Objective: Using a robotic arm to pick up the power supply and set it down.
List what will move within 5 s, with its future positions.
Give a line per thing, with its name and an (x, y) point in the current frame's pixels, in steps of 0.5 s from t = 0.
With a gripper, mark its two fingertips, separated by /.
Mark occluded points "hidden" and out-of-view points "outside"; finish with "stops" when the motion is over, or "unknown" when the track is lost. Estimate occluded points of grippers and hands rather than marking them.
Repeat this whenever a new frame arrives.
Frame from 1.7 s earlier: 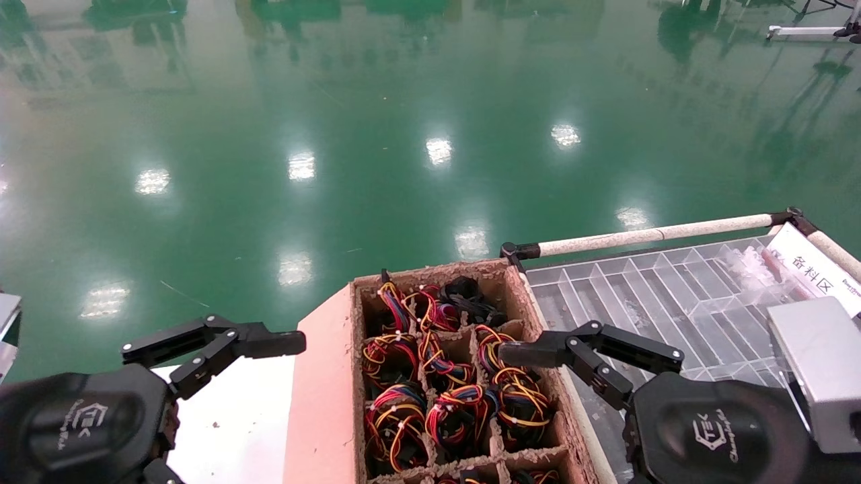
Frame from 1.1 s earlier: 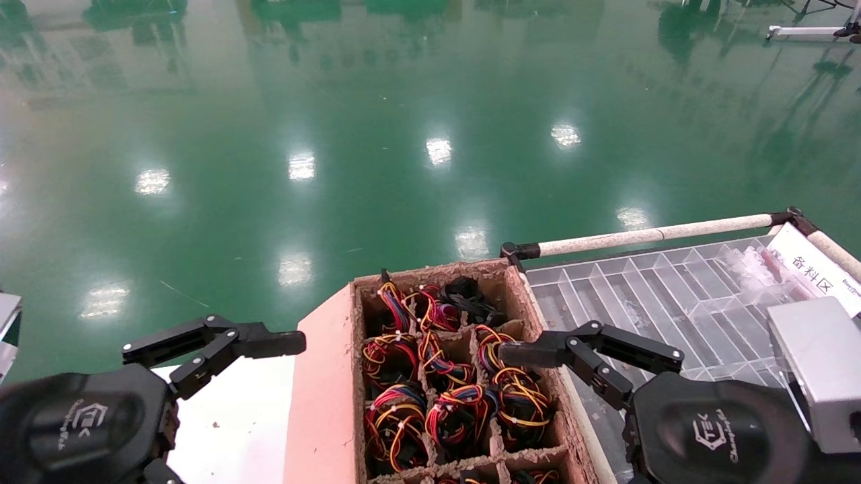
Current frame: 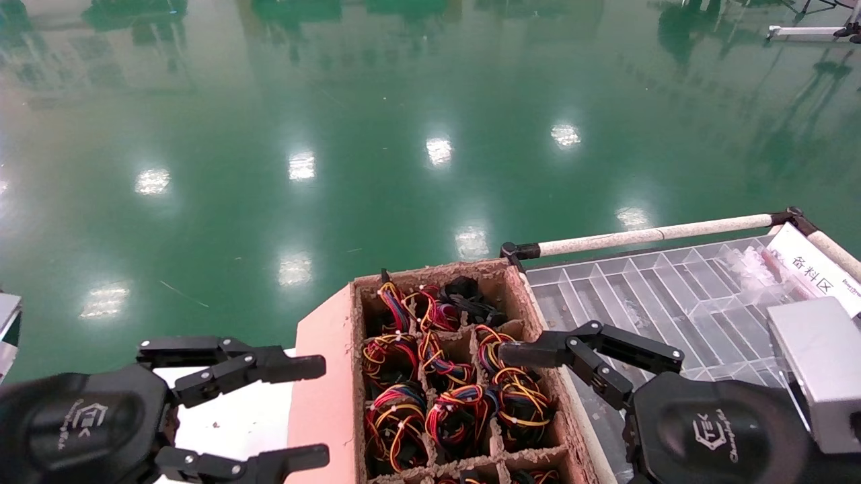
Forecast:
gray power supply with colored cables: (459, 429) (459, 429) (459, 429) (459, 429) (459, 429) (459, 429) (459, 429) (459, 429) (460, 419) (464, 371) (507, 233)
robot's left gripper: (318, 457)/(317, 359) (328, 421)/(327, 385) (329, 406)/(329, 398) (329, 406)/(329, 398) (328, 421)/(327, 384) (318, 456)/(317, 359) (304, 483)/(306, 344) outside/(302, 340) stops
robot's right gripper: outside/(508, 385) outside/(508, 385) outside/(508, 385) outside/(510, 381) outside/(503, 394) (492, 462)/(486, 387) (469, 443)/(465, 384) (468, 427)/(466, 396) (467, 397)/(467, 387) (476, 276)/(477, 270) (534, 148)/(535, 141)

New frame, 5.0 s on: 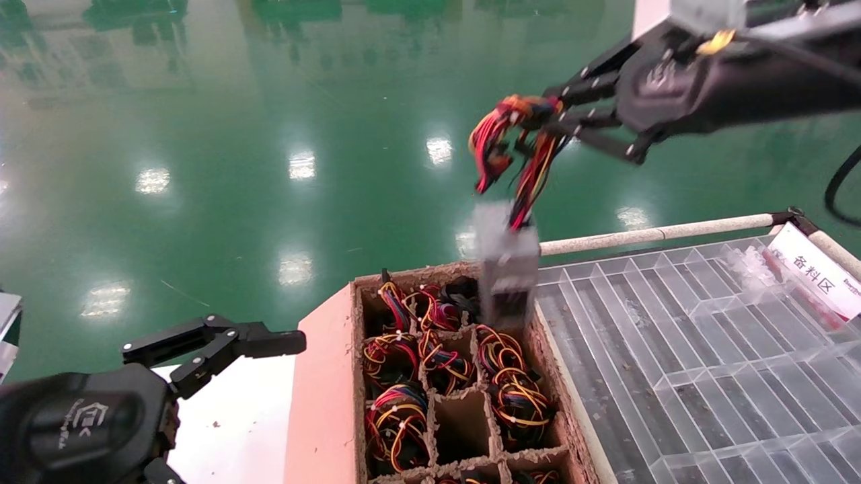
gray power supply with colored cables: (507, 233) (614, 216) (609, 227) (576, 245) (556, 259) (545, 269) (560, 272) (567, 276) (568, 279) (565, 281) (560, 283)
robot's right gripper: (534, 148)/(535, 141) (627, 109)/(628, 104) (617, 145)/(619, 140) (575, 175)/(576, 170) (556, 190)/(557, 186) (540, 205)/(541, 201) (567, 207)/(568, 203) (586, 215)/(587, 211) (584, 219)/(587, 207) (582, 229)/(596, 198) (572, 219)/(599, 176)

